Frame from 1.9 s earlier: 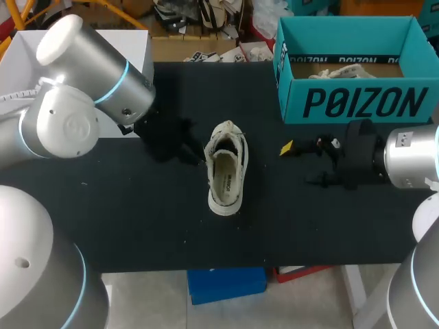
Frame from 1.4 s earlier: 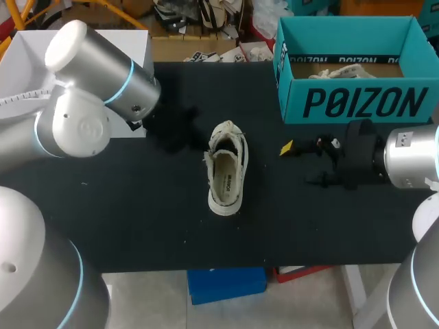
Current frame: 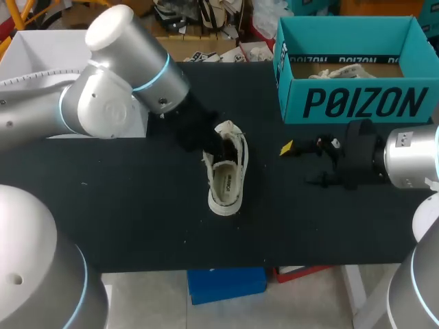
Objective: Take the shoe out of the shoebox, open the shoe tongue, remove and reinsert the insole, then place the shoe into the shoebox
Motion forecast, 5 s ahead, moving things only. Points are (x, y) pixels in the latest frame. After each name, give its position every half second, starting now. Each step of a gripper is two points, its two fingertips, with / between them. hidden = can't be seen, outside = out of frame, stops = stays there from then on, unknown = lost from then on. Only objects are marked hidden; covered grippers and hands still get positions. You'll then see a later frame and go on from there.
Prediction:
robot's left gripper: (223, 153)/(222, 154) (200, 150)/(187, 161) (202, 144)/(174, 167) (187, 123)/(167, 154) (160, 125)/(151, 156) (144, 128)/(148, 153) stops
robot's right gripper: (283, 153)/(302, 176) (283, 153)/(302, 176) (283, 153)/(302, 176) (283, 153)/(302, 176) (283, 153)/(302, 176) (284, 153)/(304, 176) (282, 141)/(310, 156) (263, 139)/(297, 142) (252, 137)/(289, 135) (234, 143)/(271, 138) (230, 148)/(255, 145)

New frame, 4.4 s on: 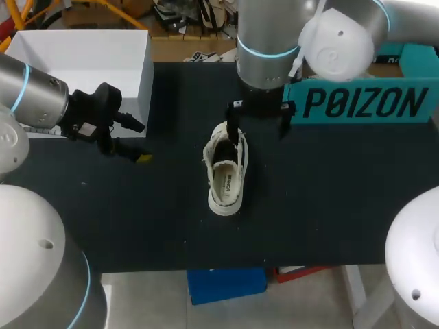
black and white canvas shoe: (226, 169) (226, 169) (226, 169) (226, 169) (226, 169) (226, 169) (227, 169) (227, 169) (227, 162) (237, 127) (269, 82)
robot's right gripper: (237, 143)/(274, 138) (229, 147)/(258, 143) (233, 153)/(252, 151) (235, 154)/(251, 152) (234, 162)/(249, 160) (237, 169)/(246, 167) (241, 168)/(241, 168) (241, 168)/(241, 168) (241, 157)/(241, 157) (250, 118)/(250, 117) (276, 69)/(276, 68)

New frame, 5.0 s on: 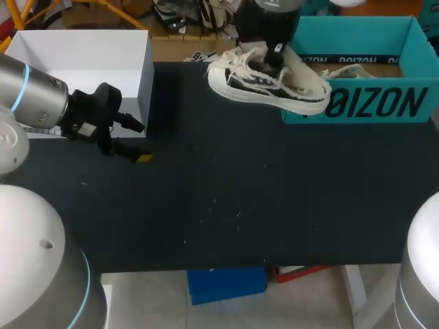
black and white canvas shoe: (269, 82) (277, 77) (284, 72) (298, 50) (315, 29) (338, 25) (348, 32) (343, 44) (340, 54) (337, 60) (335, 63)
robot's right gripper: (276, 69)/(276, 68) (278, 62)/(278, 61) (282, 60)/(282, 59) (292, 30)/(292, 30) (315, 13)/(315, 13) (340, 12)/(340, 12) (348, 23)/(348, 23) (342, 38)/(342, 38) (339, 45)/(339, 44) (336, 52)/(335, 52) (334, 55)/(334, 55)

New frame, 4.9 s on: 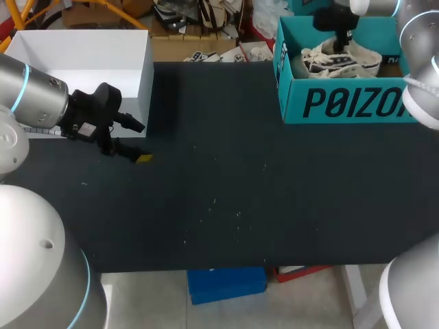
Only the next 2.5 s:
robot's right gripper: (334, 55)/(334, 54) (338, 59)/(336, 50) (351, 47)/(349, 32) (350, 22)/(351, 10) (324, 36)/(330, 27) (280, 79)/(292, 65)

